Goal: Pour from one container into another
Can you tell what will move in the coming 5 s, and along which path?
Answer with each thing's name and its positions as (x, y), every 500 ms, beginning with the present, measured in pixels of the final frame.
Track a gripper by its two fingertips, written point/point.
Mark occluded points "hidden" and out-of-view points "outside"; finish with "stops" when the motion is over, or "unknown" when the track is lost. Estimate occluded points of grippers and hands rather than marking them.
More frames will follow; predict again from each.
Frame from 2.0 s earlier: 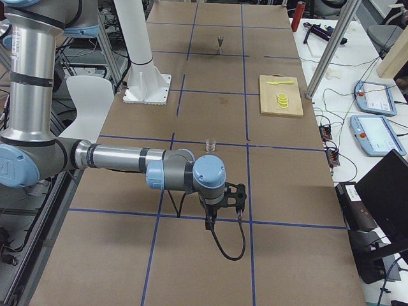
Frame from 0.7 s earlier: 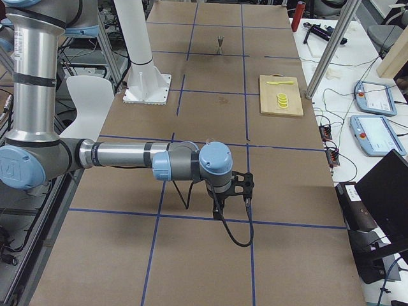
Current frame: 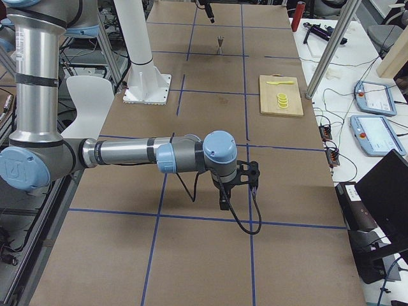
robot's left gripper: (214, 21)/(214, 25) (206, 29)/(208, 35) (208, 35)/(210, 42) (213, 41)/(215, 48) (215, 43)/(217, 49) (216, 48)/(218, 55) (217, 46)/(219, 53) (218, 45)/(221, 52) (220, 44)/(223, 51) (222, 44)/(224, 50) (224, 47)/(224, 49)
robot's right gripper: (228, 182)/(227, 205) (230, 173)/(229, 197) (230, 167)/(230, 189) (224, 140)/(222, 160) (211, 125)/(207, 143) (204, 121)/(199, 138) (200, 112)/(195, 127) (198, 112)/(193, 127) (195, 114)/(190, 129) (193, 115)/(188, 129) (191, 116)/(186, 130)

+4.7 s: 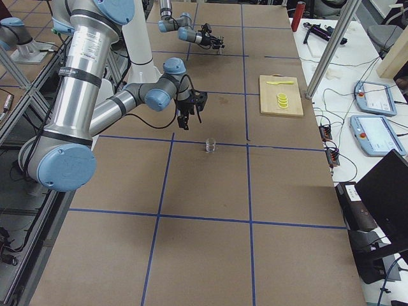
metal jigger: (220, 45) (221, 44) (221, 42) (222, 39) (222, 37) stops
robot's left gripper: (223, 45)/(225, 49) (224, 47)/(224, 49) (225, 46)/(225, 47) (227, 41)/(227, 43) stops
robot's right gripper: (193, 115)/(187, 130) (190, 117)/(185, 130) (191, 119)/(187, 133) (193, 120)/(190, 134) (196, 129)/(195, 143) (200, 132)/(199, 146) (202, 135)/(203, 149) (205, 139)/(206, 152) (212, 140)/(213, 152) stops

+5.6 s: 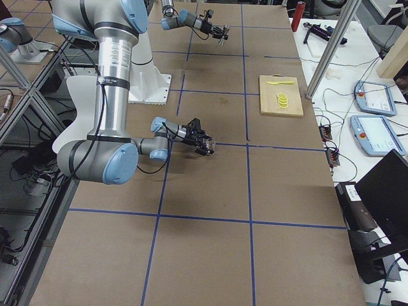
small clear glass cup: (210, 145) (211, 145) (212, 145) (222, 131) (228, 117) (227, 101) (226, 86) (225, 77) (225, 74) stops
metal jigger: (224, 35) (224, 36) (224, 36) (223, 44) (223, 51) (221, 58) (220, 65) (218, 70) (216, 73) (214, 76) (213, 77)
robot's left gripper: (228, 40)/(228, 41) (228, 40)/(228, 41) (228, 41)/(228, 42) (228, 44)/(228, 45) (225, 57)/(224, 59) (216, 69)/(214, 70) (215, 74)/(213, 75) (219, 78)/(217, 79) (220, 81)/(218, 82) (219, 82)/(217, 83) (217, 84)/(214, 85)
robot's right gripper: (212, 140)/(214, 153) (214, 142)/(215, 151) (217, 143)/(219, 149) (225, 132)/(227, 139) (234, 115)/(238, 120) (234, 93)/(239, 97) (229, 80)/(235, 83) (223, 79)/(230, 81) (222, 77)/(229, 78) (224, 75)/(230, 75) (225, 75)/(232, 75)

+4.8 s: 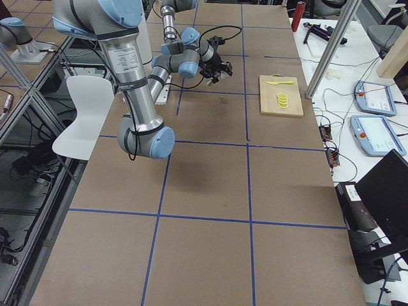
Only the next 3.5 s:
robot's right gripper: (224, 75)/(231, 75) (226, 74)/(232, 73) (224, 74)/(231, 72) (224, 74)/(231, 71) (224, 72)/(231, 69) stops

